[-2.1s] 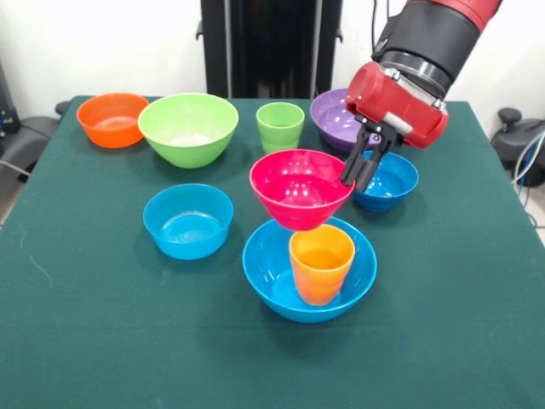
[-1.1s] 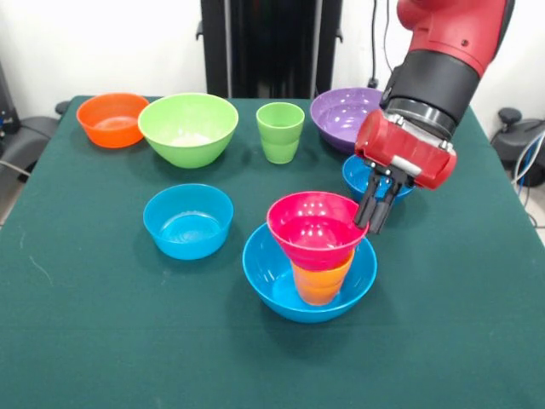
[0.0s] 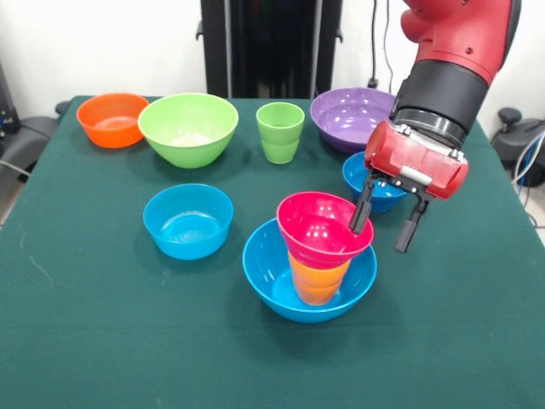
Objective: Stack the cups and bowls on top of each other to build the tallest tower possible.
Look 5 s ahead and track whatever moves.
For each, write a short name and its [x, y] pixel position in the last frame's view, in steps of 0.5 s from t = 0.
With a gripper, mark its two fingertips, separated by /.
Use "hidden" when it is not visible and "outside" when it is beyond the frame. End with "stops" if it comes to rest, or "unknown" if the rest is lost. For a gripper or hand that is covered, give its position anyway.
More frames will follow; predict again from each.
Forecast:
gripper: [396, 250]/[363, 235] [403, 247]/[369, 232] [448, 217]/[407, 202] [444, 178]/[397, 163] [405, 167]/[358, 154] [393, 163]/[346, 152] [378, 161]/[332, 152] [365, 174]/[322, 166] [366, 184]/[325, 178] [349, 188]/[349, 188] [348, 190]/[348, 190]

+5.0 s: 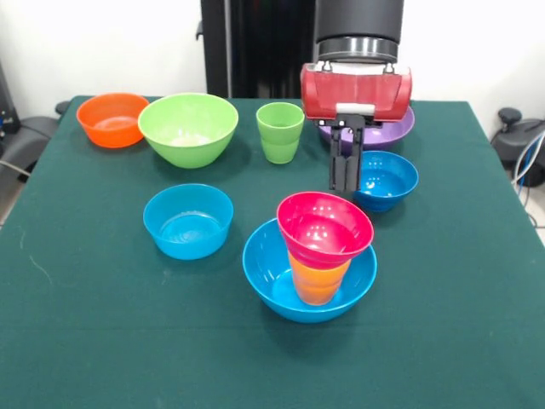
gripper: [350, 192]/[350, 192] [365, 208]/[365, 208] [381, 212]/[381, 212] [401, 203]/[401, 203] [360, 185]/[360, 185] [326, 165]/[326, 165] [329, 166]/[329, 166] [313, 183]/[313, 183] [280, 189]/[280, 189] [263, 193]/[263, 193] [279, 202]/[279, 202]

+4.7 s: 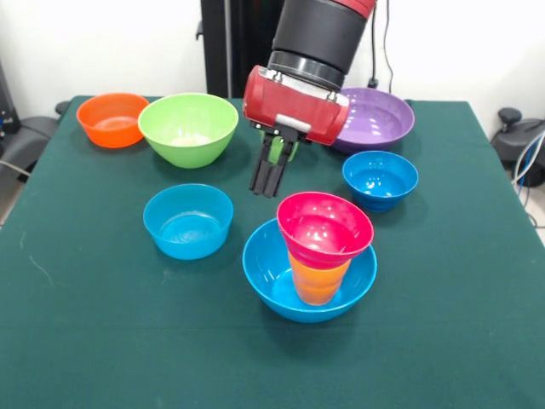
gripper: [266, 196]/[266, 196] [289, 207]/[289, 207] [322, 229]/[322, 229] [311, 235]/[311, 235] [292, 235]/[292, 235] [289, 236]/[289, 236] [293, 242]/[293, 242] [301, 250]/[301, 250] [307, 249]/[307, 249] [297, 198]/[297, 198] [292, 142]/[287, 141]

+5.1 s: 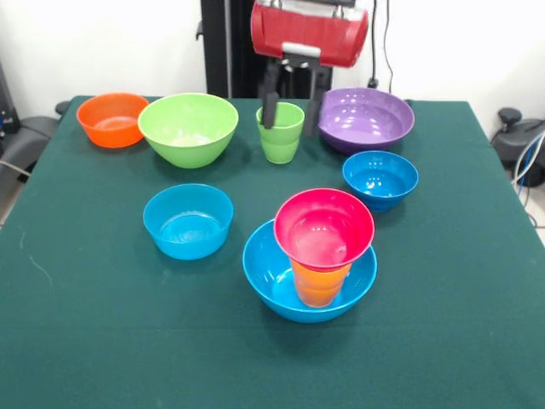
gripper: [297, 135]/[286, 133] [341, 116]/[298, 112] [398, 99]/[353, 98] [387, 83]/[346, 82] [383, 55]/[344, 54] [378, 27]/[338, 25] [379, 10]/[338, 9] stops

